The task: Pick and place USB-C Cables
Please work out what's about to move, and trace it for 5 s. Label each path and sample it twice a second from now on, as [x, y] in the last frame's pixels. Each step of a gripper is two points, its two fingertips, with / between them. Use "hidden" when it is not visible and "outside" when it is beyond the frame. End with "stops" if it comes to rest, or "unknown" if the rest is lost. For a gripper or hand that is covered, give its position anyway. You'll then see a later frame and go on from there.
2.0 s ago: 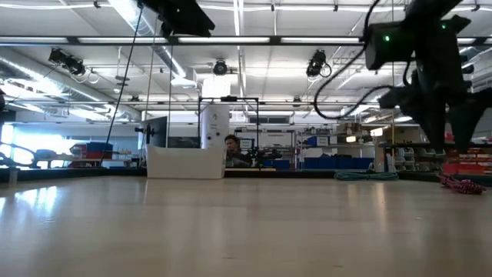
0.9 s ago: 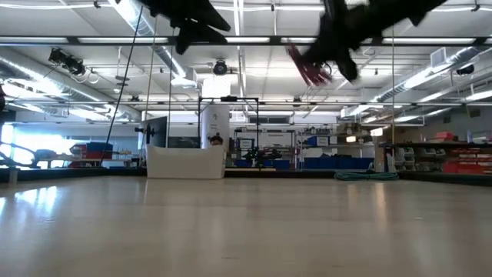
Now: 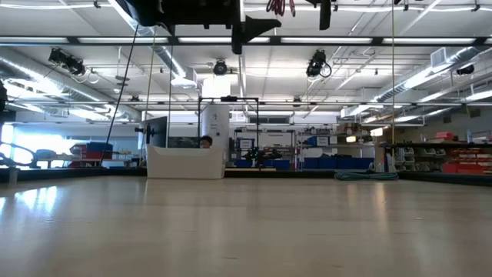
red braided cable bundle: [281, 0] [283, 0] [246, 24] [210, 59] [183, 127] [182, 148] hidden hidden hidden hidden hidden
robot's left gripper: [281, 20]/outside [284, 11]/[285, 2] outside [190, 74]/[191, 74] [167, 132]/[167, 132] [173, 153]/[172, 153] [171, 154]/[168, 157] [188, 97]/[191, 95] [222, 53]/[225, 47] [241, 49]/[242, 43] [241, 48]/[243, 42]
robot's right gripper: outside outside outside outside outside outside outside [313, 11]/[316, 22] outside outside outside

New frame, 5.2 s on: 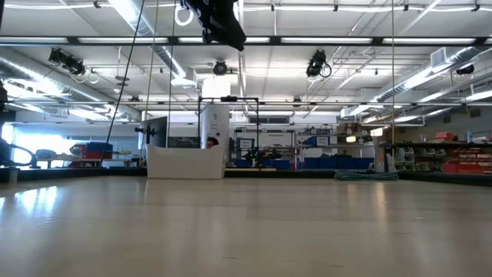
black cable bundle: hidden hidden hidden hidden hidden hidden hidden hidden hidden [190, 122] [182, 144]
robot's left gripper: [243, 47]/[245, 40] [245, 45]/[248, 38] [245, 45]/[248, 38] [244, 45]/[247, 38] [256, 35]/[257, 24] outside outside outside [236, 27]/[236, 27] [173, 147]/[172, 147] [179, 153]/[176, 155]
robot's right gripper: outside outside outside outside [358, 30]/[358, 31] outside outside outside outside outside outside

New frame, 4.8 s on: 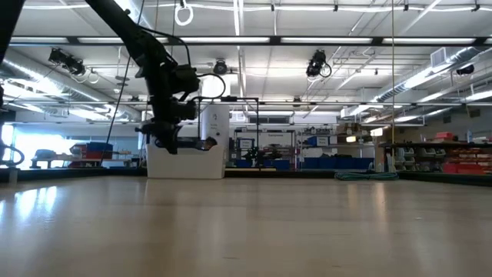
teal cable bundle: [367, 176] [367, 176] [367, 176] [357, 168] [340, 154] [304, 95] [273, 19] [264, 20] [260, 24] [246, 33] [227, 46]
robot's left gripper: [175, 154]/[174, 155] [175, 140]/[173, 141] [201, 57]/[206, 52] [216, 50]/[221, 44] [227, 55]/[232, 50] [232, 64]/[237, 58] [250, 52]/[257, 37] [256, 46]/[261, 31] [255, 50]/[260, 34] [258, 40]/[262, 28] [247, 40]/[247, 39]
robot's right gripper: outside outside [343, 112]/[347, 116] [356, 171]/[360, 170] [355, 184]/[356, 184] [290, 80]/[290, 82] outside [264, 7]/[263, 8] [260, 14]/[260, 16] [253, 10]/[253, 12] [263, 3]/[262, 12]

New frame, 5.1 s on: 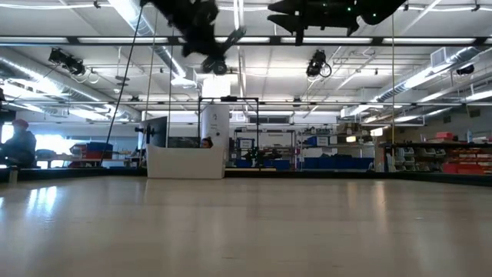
teal cable bundle: [224, 48] [184, 134] [183, 152] hidden hidden hidden hidden hidden hidden hidden hidden
robot's left gripper: [228, 57]/[228, 57] [180, 144]/[180, 144] [174, 152]/[171, 152] [187, 88]/[190, 86] [175, 21]/[179, 17] [182, 21]/[186, 16] [186, 21]/[190, 16] [186, 23]/[190, 17] [186, 23]/[190, 17] [185, 27]/[189, 21] [184, 28]/[188, 22]
robot's right gripper: [269, 4]/[268, 14] [276, 12]/[276, 22] [277, 12]/[277, 22] outside/[315, 10] outside/[326, 7] outside [370, 0]/[370, 1] [365, 32]/[365, 32] [378, 21]/[378, 21] [370, 71]/[370, 71] [375, 100]/[375, 100]

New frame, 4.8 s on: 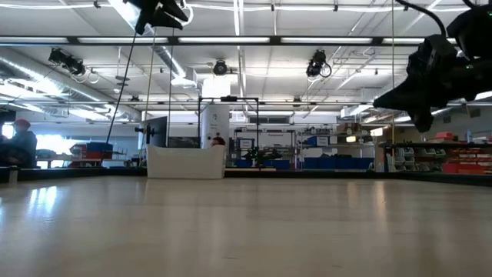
robot's left gripper: [184, 27]/[188, 22] [184, 28]/[188, 22] [182, 23]/[186, 17] [181, 25]/[186, 19] [186, 14]/[189, 8] outside outside outside [115, 12]/[106, 3] [116, 53]/[107, 48] [115, 41]/[105, 35]
robot's right gripper: [374, 103]/[374, 103] [376, 93]/[376, 93] [381, 92]/[381, 92] [374, 72]/[374, 72] stops

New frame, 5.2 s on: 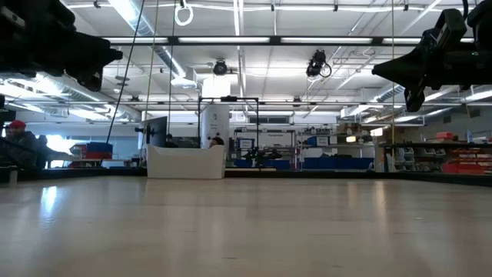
robot's left gripper: [119, 54]/[110, 47] [134, 76]/[131, 68] [133, 70]/[129, 62] stops
robot's right gripper: [374, 71]/[373, 73] [374, 71]/[373, 73] [374, 71]/[373, 73] [379, 62]/[378, 64] [393, 66]/[391, 67] stops

